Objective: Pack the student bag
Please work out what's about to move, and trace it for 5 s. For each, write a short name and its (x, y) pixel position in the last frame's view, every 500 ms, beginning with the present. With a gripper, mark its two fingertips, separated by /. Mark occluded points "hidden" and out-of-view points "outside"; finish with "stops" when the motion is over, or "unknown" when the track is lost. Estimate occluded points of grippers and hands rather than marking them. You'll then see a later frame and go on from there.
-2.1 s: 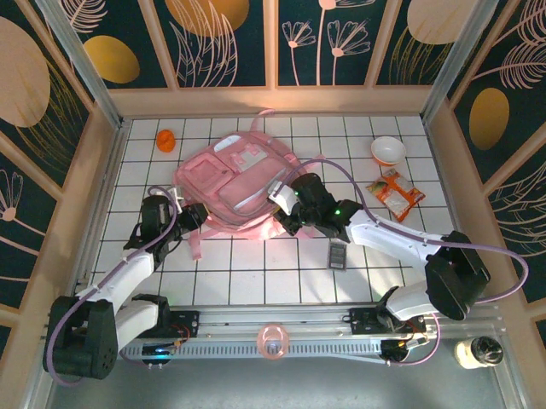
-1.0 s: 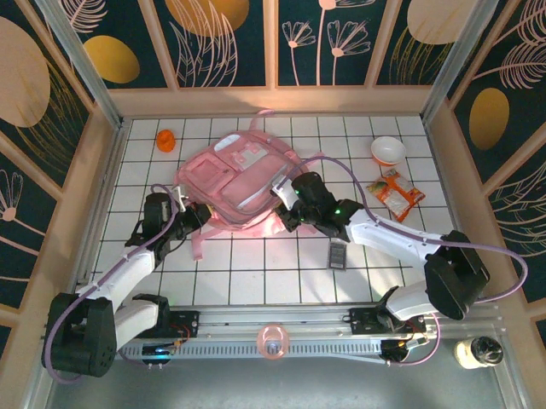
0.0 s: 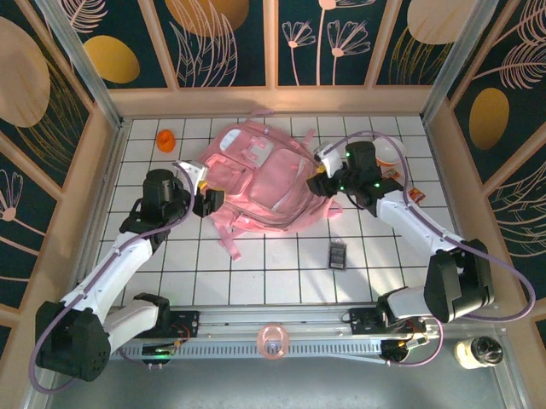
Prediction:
pink backpack: (264, 179) (263, 181) (263, 183) (263, 185) (264, 185) (263, 186) (261, 187) (260, 186) (259, 185) (255, 184) (250, 183)
robot's left gripper: (206, 182)/(223, 190) (213, 189)/(219, 213) (221, 195)/(222, 203) (229, 210)/(229, 210) (232, 215)/(232, 215) (234, 215)/(234, 215) (236, 217)/(236, 217) (236, 217)/(236, 217) (235, 216)/(235, 216) (223, 211)/(224, 211) (197, 181)/(213, 183)
robot's right gripper: (307, 180)/(316, 172) (300, 186)/(309, 184) (305, 195)/(314, 197) (311, 178)/(321, 181) (268, 209)/(279, 209) (249, 213)/(259, 214) (261, 215)/(262, 215) (264, 218)/(264, 218) (291, 215)/(291, 215) (286, 223)/(286, 223) (253, 229)/(253, 229)

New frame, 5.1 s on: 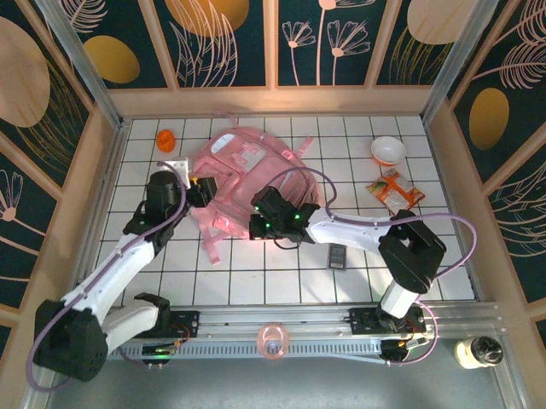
pink backpack: (249, 182) (249, 182) (248, 182) (248, 182) (247, 182) (243, 179) (238, 176) stops
robot's left gripper: (197, 180)/(212, 179) (219, 228)/(227, 217) (234, 229)/(240, 218) (244, 222)/(244, 222) (244, 221)/(244, 221) (241, 221)/(241, 221) (224, 213)/(224, 213) stops
robot's right gripper: (253, 229)/(253, 229) (253, 230)/(253, 230) (252, 230)/(252, 230) (256, 230)/(256, 230) (253, 232)/(258, 232) (264, 229)/(264, 229) (277, 238)/(277, 238) (250, 228)/(262, 227) (247, 221)/(259, 220) (247, 225)/(252, 224) (248, 224)/(248, 224)

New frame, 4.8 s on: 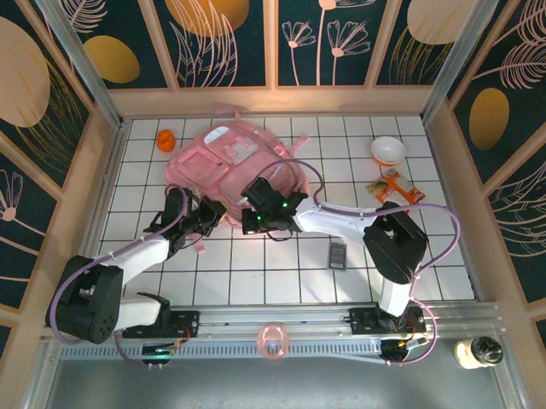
pink backpack: (238, 175) (238, 175) (237, 175) (239, 175) (244, 175) (244, 176) (242, 177) (240, 180) (248, 183) (253, 185) (252, 185)
robot's left gripper: (226, 209)/(226, 209) (227, 208)/(227, 208) (228, 207)/(228, 207) (223, 205)/(223, 205) (210, 197)/(218, 189) (220, 218)/(228, 207) (229, 214)/(229, 214) (211, 211)/(211, 211) (187, 192)/(190, 190) (193, 214)/(200, 202) (209, 225)/(211, 219)
robot's right gripper: (248, 225)/(248, 225) (249, 219)/(249, 219) (268, 215)/(268, 215) (262, 220)/(262, 220) (242, 217)/(242, 217) (241, 221)/(241, 221) (246, 222)/(246, 222) (275, 211)/(275, 211) (246, 224)/(246, 224) (233, 224)/(233, 224) (233, 224)/(233, 224)

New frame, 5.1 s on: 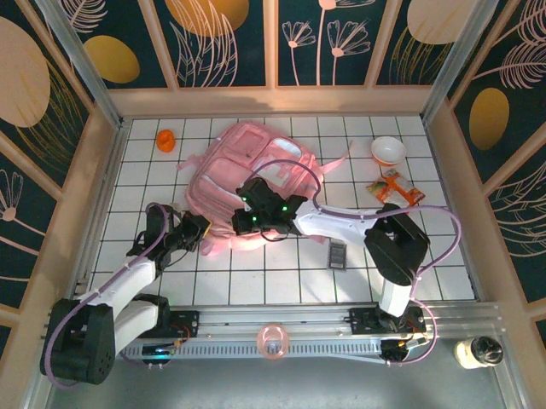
robot's left gripper: (209, 222)/(209, 222) (208, 214)/(208, 213) (208, 213)/(208, 213) (207, 216)/(207, 216) (208, 219)/(208, 219) (208, 218)/(208, 218) (206, 219)/(207, 219) (207, 220)/(207, 219) (209, 222)/(210, 221) (191, 189)/(203, 176) (207, 204)/(217, 194)
robot's right gripper: (236, 225)/(236, 225) (271, 218)/(271, 218) (296, 200)/(296, 200) (320, 189)/(320, 189) (281, 208)/(291, 205) (284, 219)/(292, 215) (288, 210)/(288, 210) (298, 195)/(298, 195) (299, 191)/(299, 191) (297, 181)/(307, 182) (281, 201)/(290, 202)

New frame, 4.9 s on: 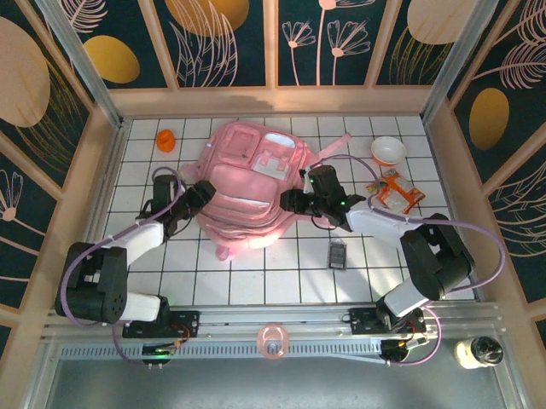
pink backpack: (252, 184) (256, 190) (256, 192) (256, 192) (256, 192) (256, 193) (254, 200) stops
robot's left gripper: (203, 199)/(213, 188) (214, 223)/(223, 213) (199, 209)/(213, 203) (223, 188)/(234, 205) (248, 209)/(251, 232) (252, 219)/(253, 224) (246, 215)/(246, 216) (247, 216)/(247, 216) (247, 215)/(247, 215) (246, 213)/(246, 213) (252, 210)/(253, 210)
robot's right gripper: (281, 201)/(291, 202) (283, 216)/(292, 218) (283, 213)/(293, 214) (304, 193)/(317, 191) (302, 195)/(315, 192) (303, 195)/(316, 191) (295, 210)/(306, 201) (275, 218)/(281, 204) (277, 219)/(279, 213) (278, 218)/(278, 218) (273, 220)/(273, 220)

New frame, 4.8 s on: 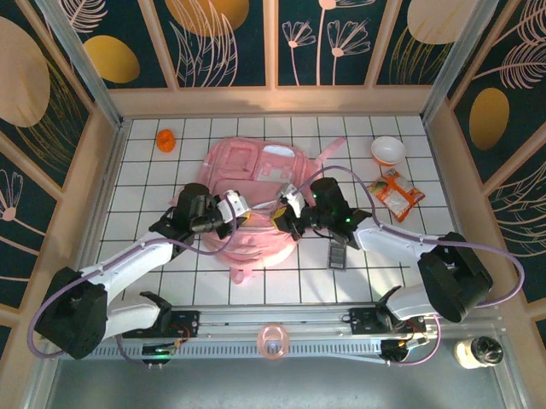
pink backpack: (254, 201) (258, 199) (263, 194) (264, 191) (258, 184) (253, 186) stops
robot's left gripper: (248, 211)/(248, 211) (250, 199)/(259, 211) (209, 195)/(227, 192) (226, 204)/(228, 203) (232, 208)/(233, 208) (228, 200)/(232, 193) (241, 193)/(254, 203) (257, 192)/(265, 207) (260, 198)/(265, 208) (264, 199)/(264, 200) (264, 200)/(264, 200)
robot's right gripper: (271, 220)/(271, 220) (274, 220)/(274, 220) (292, 206)/(292, 206) (294, 204)/(294, 204) (301, 193)/(301, 193) (290, 203)/(290, 203) (287, 205)/(287, 205) (288, 203)/(288, 203) (288, 202)/(288, 202) (278, 207)/(278, 207) (274, 205)/(284, 204)

